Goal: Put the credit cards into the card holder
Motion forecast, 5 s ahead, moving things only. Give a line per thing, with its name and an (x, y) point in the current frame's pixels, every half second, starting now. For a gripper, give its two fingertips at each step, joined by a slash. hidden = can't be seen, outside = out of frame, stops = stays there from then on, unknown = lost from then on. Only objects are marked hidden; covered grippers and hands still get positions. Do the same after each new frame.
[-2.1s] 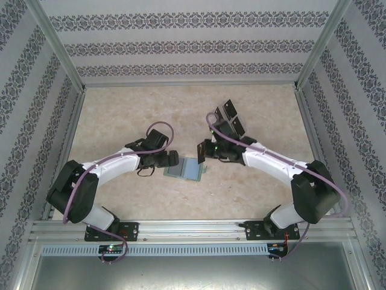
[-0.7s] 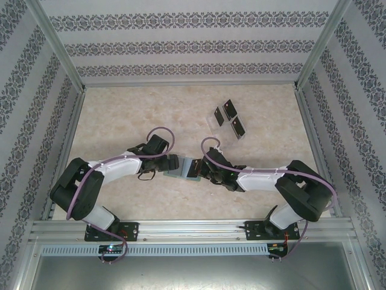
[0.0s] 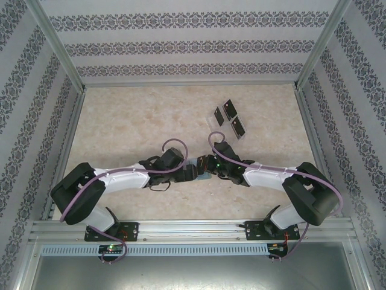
black credit card: (201, 166) (198, 166) (195, 166) (193, 167) (194, 166) (193, 167) (192, 168) (189, 169) (187, 169) stops
green card holder: (192, 170) (191, 171) (191, 171) (190, 171) (189, 171) (186, 171) (182, 172) stops
robot's left gripper: (175, 176)/(194, 173) (164, 170)/(184, 167) (159, 172)/(180, 172) (158, 172)/(179, 171) (158, 172)/(178, 171) (158, 172)/(178, 171) (148, 170)/(169, 170) stops
robot's right gripper: (203, 164)/(203, 164) (203, 162)/(204, 162) (198, 165)/(198, 165) (195, 165)/(196, 165) (198, 165)/(198, 165) (196, 165)/(196, 165) (195, 165)/(195, 165) (191, 167)/(192, 167) (190, 167)/(190, 167) stops

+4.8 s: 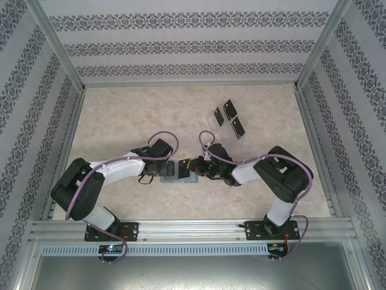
robot's left gripper: (148, 170)/(168, 170) (148, 170)/(168, 170) (144, 170)/(165, 171) (140, 171)/(161, 172) (140, 172)/(161, 172) (137, 171)/(158, 172) (139, 165)/(161, 167) (139, 170)/(160, 172) (138, 171)/(160, 172) (135, 170)/(157, 172) (135, 170)/(157, 172)

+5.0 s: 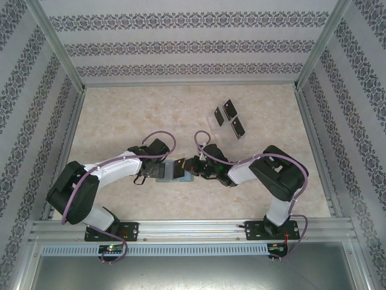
black credit card: (179, 169) (178, 169) (177, 169) (176, 169) (175, 170) (173, 170) stops
robot's left gripper: (135, 170)/(157, 172) (135, 170)/(157, 172) (135, 170)/(157, 172) (135, 171)/(157, 173) (135, 171)/(157, 173) (135, 171)/(157, 173) (137, 172)/(158, 173) (138, 167)/(159, 166) (154, 165)/(175, 166) (159, 171)/(180, 173) (157, 170)/(178, 172)
robot's right gripper: (183, 166)/(183, 166) (181, 166)/(182, 166) (181, 166)/(181, 166) (179, 167)/(179, 167) (180, 168)/(180, 168) (175, 168)/(175, 168) (173, 167)/(178, 170) (179, 169)/(184, 171) (188, 172)/(189, 172) stops

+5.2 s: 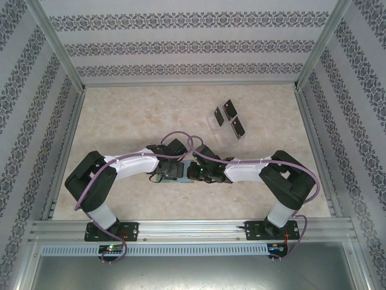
robot's left gripper: (156, 169)/(177, 172) (150, 170)/(171, 171) (149, 169)/(170, 169) (149, 165)/(170, 166) (149, 164)/(170, 164) (144, 161)/(163, 155) (153, 160)/(169, 154) (153, 162)/(169, 156) (153, 164)/(169, 158) (161, 158)/(175, 152) (179, 164)/(193, 159)
robot's right gripper: (189, 174)/(189, 174) (188, 174)/(189, 174) (188, 173)/(188, 173) (188, 173)/(188, 173) (187, 173)/(188, 173) (182, 162)/(186, 163) (191, 162)/(203, 164) (195, 166)/(199, 166) (198, 167)/(198, 167) stops

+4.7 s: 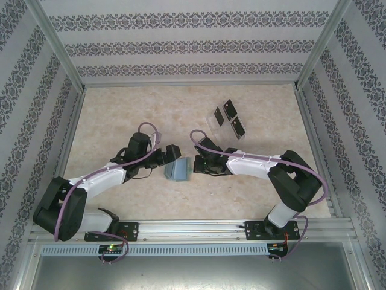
robot's left gripper: (167, 158)/(181, 153) (180, 164)/(194, 159) (172, 146)/(187, 140) (148, 161)/(168, 160) (149, 164)/(169, 163) (152, 162)/(172, 161) (153, 164)/(172, 163) stops
robot's right gripper: (198, 167)/(198, 167) (199, 168)/(200, 168) (195, 164)/(204, 166) (196, 161)/(206, 162) (197, 162)/(207, 163) (196, 164)/(206, 166) (197, 166)/(206, 167) (193, 165)/(201, 165) (195, 166)/(201, 167) (197, 166)/(198, 166) (193, 165)/(193, 165)

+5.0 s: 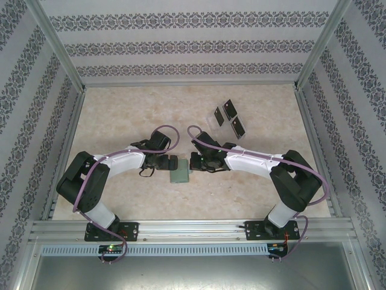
robot's right gripper: (193, 165)/(193, 165) (184, 168)/(184, 168) (181, 169)/(181, 169) stops

